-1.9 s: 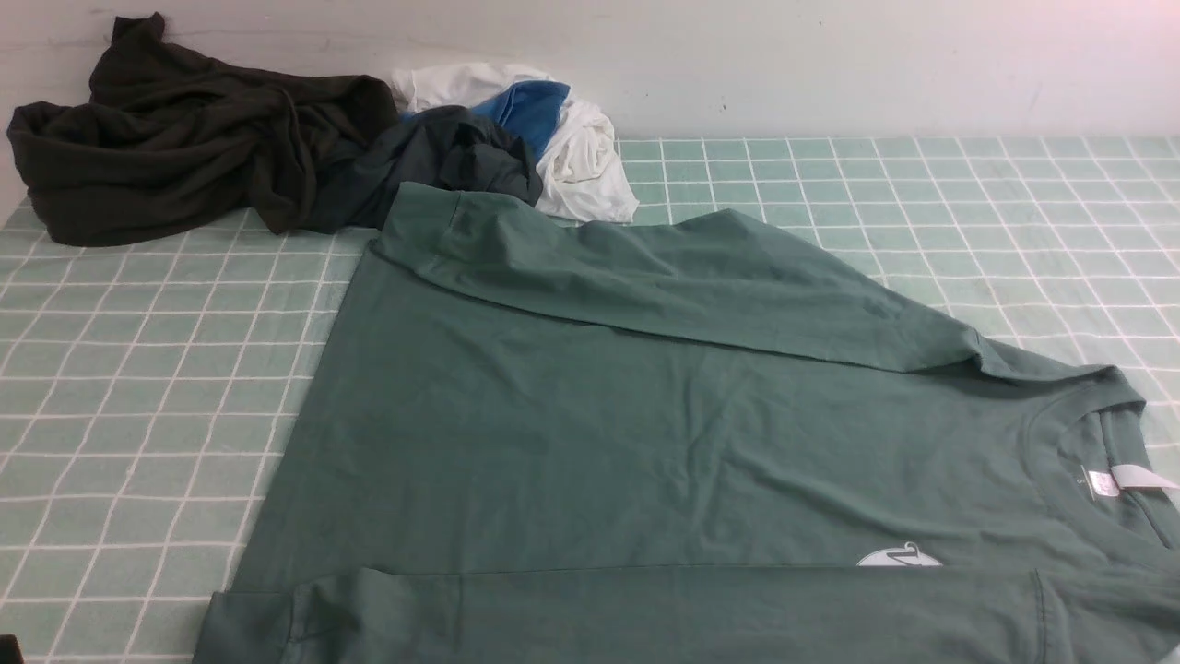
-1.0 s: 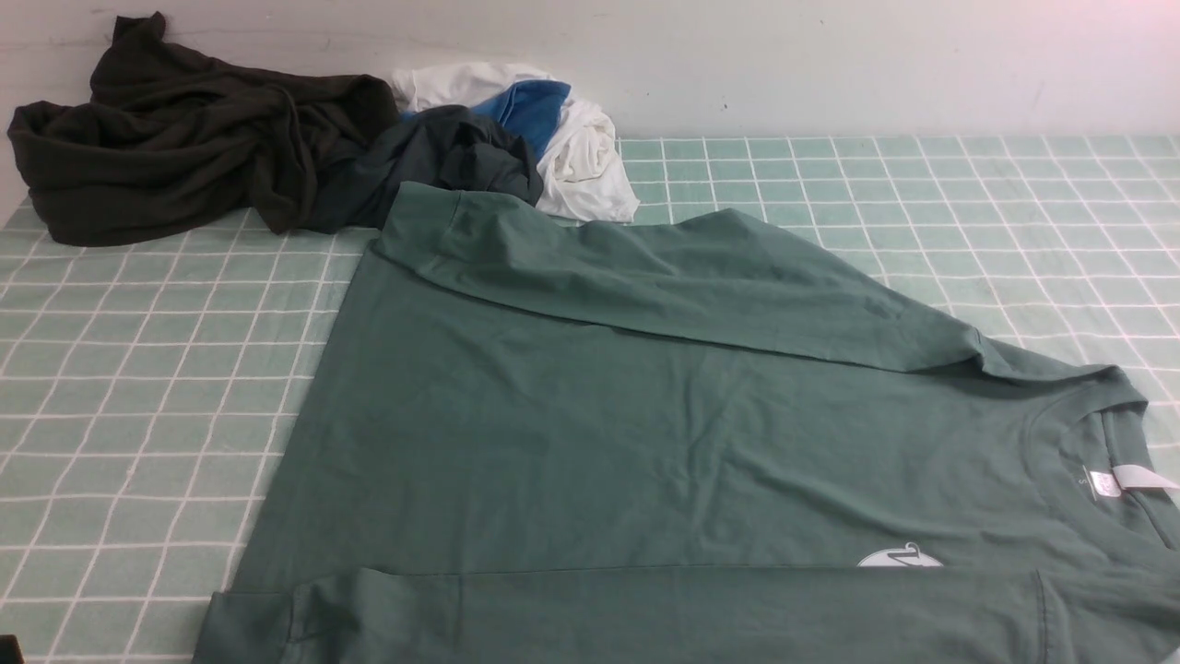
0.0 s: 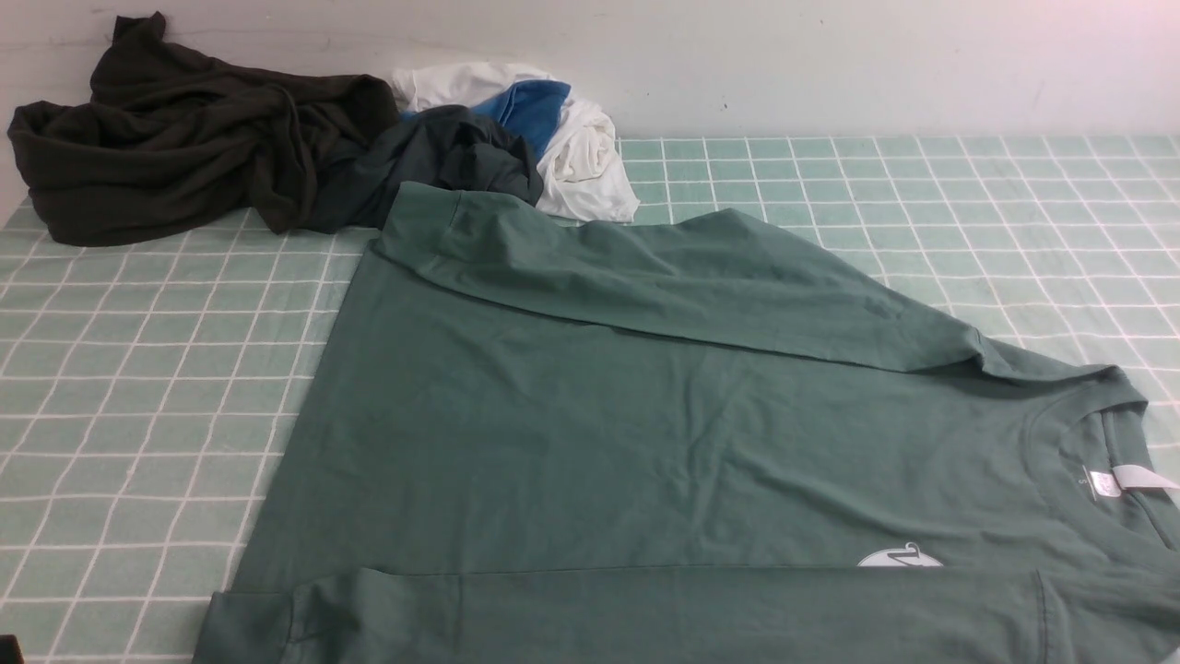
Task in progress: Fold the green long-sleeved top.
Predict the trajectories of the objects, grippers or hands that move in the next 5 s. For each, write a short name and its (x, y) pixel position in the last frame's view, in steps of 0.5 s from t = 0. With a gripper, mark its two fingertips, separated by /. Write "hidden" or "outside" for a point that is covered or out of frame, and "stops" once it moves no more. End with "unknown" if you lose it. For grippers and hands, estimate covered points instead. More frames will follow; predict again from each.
robot's left gripper: (11, 659)/(11, 659) (32, 649)/(32, 649) (64, 600)/(64, 600) (48, 510)/(48, 510) (150, 444)/(153, 447) (304, 560)/(338, 600) (332, 597)/(356, 652) (354, 616)/(355, 617) (406, 383)/(407, 383) (454, 330)/(460, 337) (365, 282)/(417, 306)
robot's right gripper: outside outside outside outside (1060, 531)/(1060, 531) outside (1048, 650)/(1048, 650) (1044, 647)/(1044, 647) (1047, 590)/(1047, 590) (1145, 545)/(1145, 545) (1135, 529)/(1145, 528)

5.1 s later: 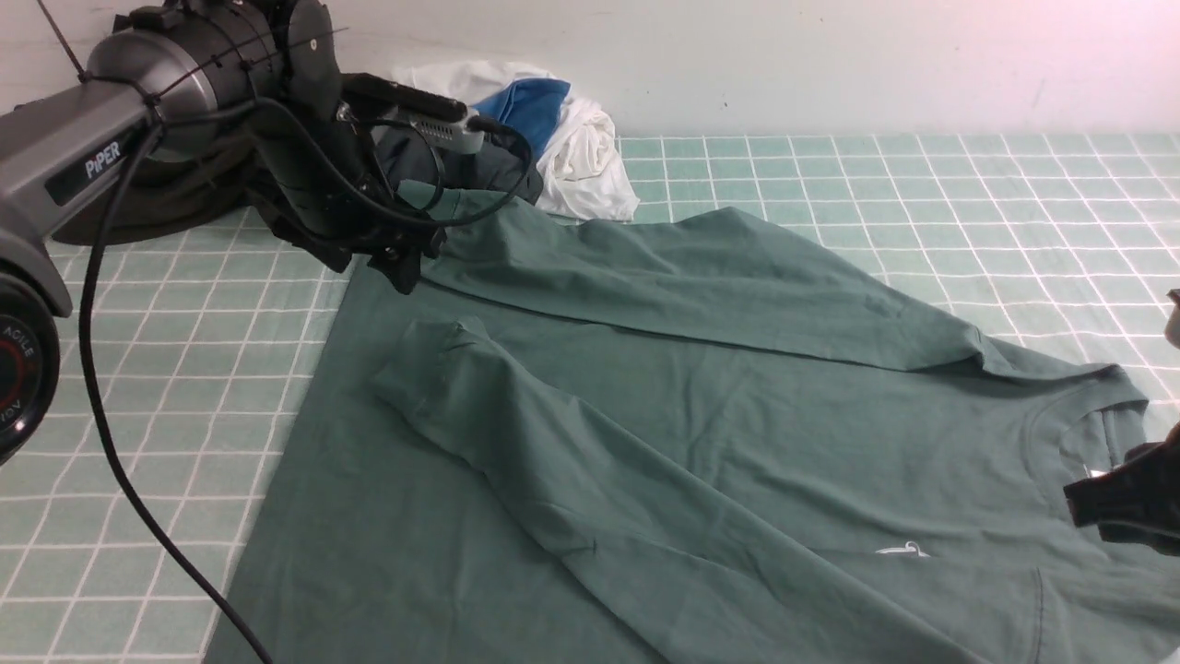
robot's left gripper: (359, 266)/(413, 287) (359, 222)/(413, 225) (393, 242)/(431, 245) (423, 199)/(425, 199) (381, 77)/(384, 77) (288, 481)/(291, 482) (261, 556)/(318, 598) outside outside outside outside
robot's right gripper: (1115, 525)/(1125, 524) (1084, 519)/(1095, 518) (1082, 511)/(1093, 510) (1077, 510)/(1088, 509) (1057, 528)/(1067, 527) (1001, 585)/(1010, 579) outside outside stops

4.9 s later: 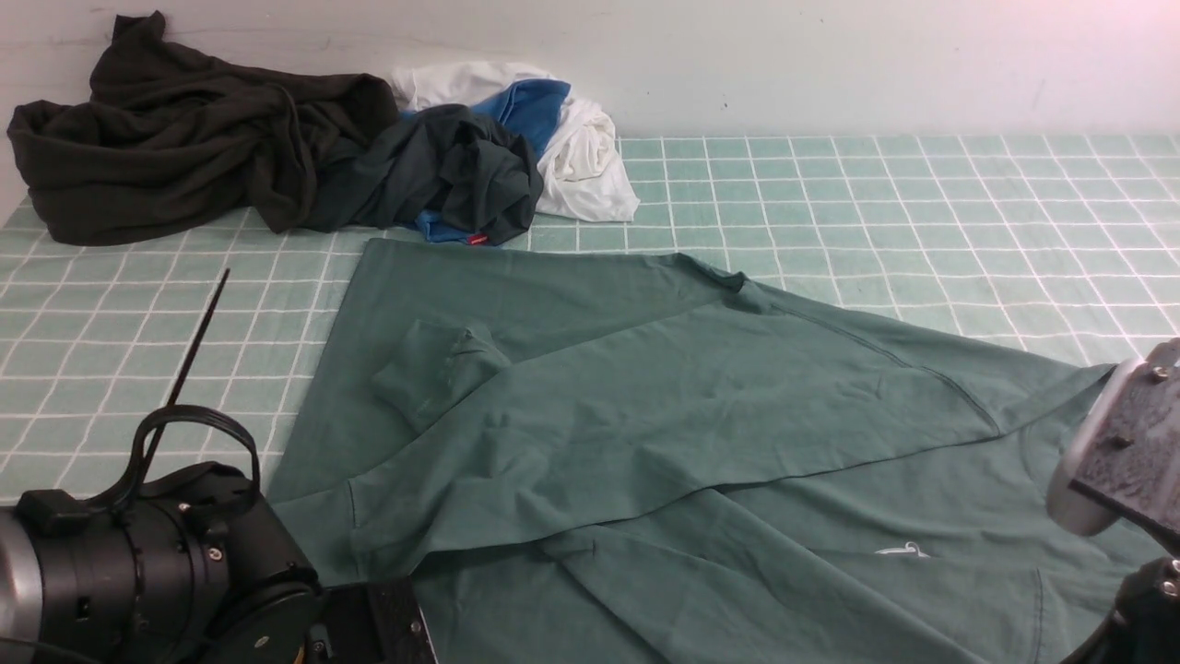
green long-sleeved top: (675, 480) (663, 488) (655, 491) (660, 483) (664, 476) (677, 397) (691, 383) (693, 389) (693, 393) (693, 393) (753, 390)
robot's left gripper: outside outside outside outside outside (287, 273)/(289, 276) (327, 261)/(334, 268) (282, 206)/(331, 230) (361, 411)/(361, 411) (357, 437)/(357, 437) (330, 363)/(330, 363)
robot's right gripper: outside outside outside outside (1114, 581)/(1114, 577) (1019, 301)/(1021, 298) (898, 263)/(906, 255) (953, 228)/(1004, 206) (1135, 391)/outside (1094, 437)/(1161, 443) (1156, 422)/(1163, 422)

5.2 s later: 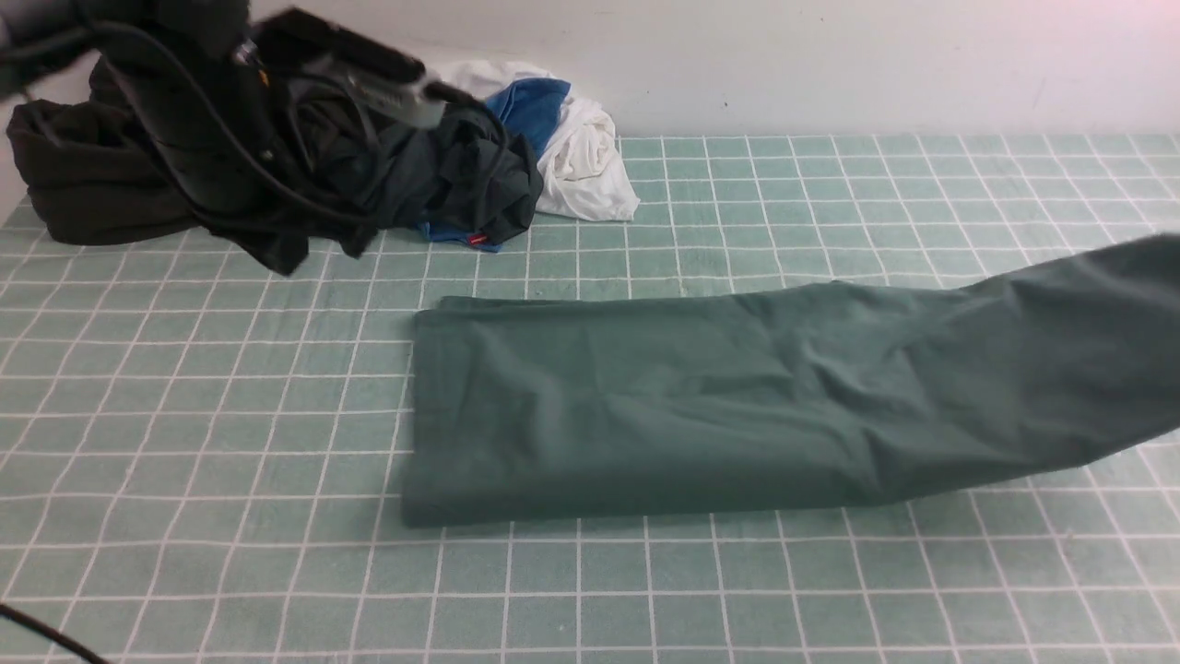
green long-sleeved top: (793, 387) (726, 373) (691, 411) stops
robot's left gripper: (287, 261)/(287, 261) (90, 112)/(90, 112) (39, 324)/(39, 324) outside outside stops
robot's right gripper: outside (800, 135)/(806, 131) (513, 300)/(561, 277) (638, 308)/(674, 282) (907, 310)/(908, 309) (1052, 365)/(1053, 365) (1022, 357)/(1022, 356) outside outside outside outside

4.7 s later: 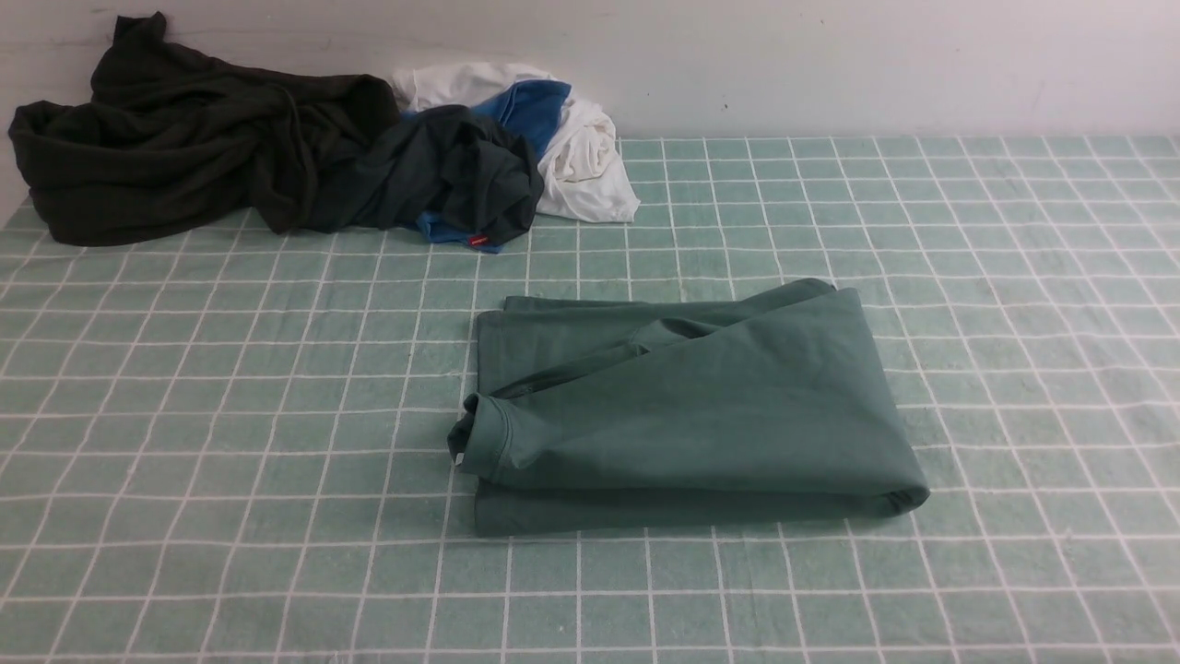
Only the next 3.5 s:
robot's left gripper: outside outside outside (5, 626)/(5, 626) (32, 659)/(32, 659) stops

